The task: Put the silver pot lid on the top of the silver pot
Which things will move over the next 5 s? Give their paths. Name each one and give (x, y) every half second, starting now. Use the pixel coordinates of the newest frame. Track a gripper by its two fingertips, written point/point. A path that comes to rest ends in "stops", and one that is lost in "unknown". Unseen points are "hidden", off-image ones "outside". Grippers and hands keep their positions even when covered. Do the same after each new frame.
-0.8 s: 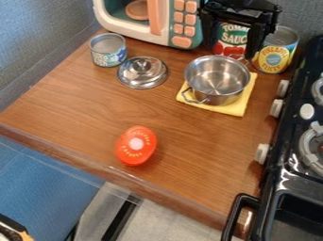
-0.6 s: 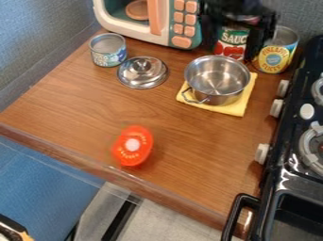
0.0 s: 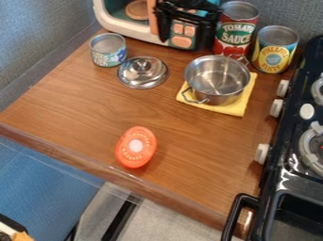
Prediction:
silver pot lid: (143, 72) (143, 72) (141, 72) (141, 71) (149, 63) (168, 46) (212, 53) (230, 69) (222, 71) (215, 69) (213, 71)
black robot gripper: (164, 41)/(199, 50) (125, 45)/(156, 55) (129, 59)/(155, 66) (132, 70)/(152, 74) (143, 64)/(153, 66) (161, 43)/(172, 46) (205, 52)/(215, 54) (222, 68)/(232, 71) (215, 70)/(225, 72) (207, 67)/(217, 70) (201, 66)/(219, 71)

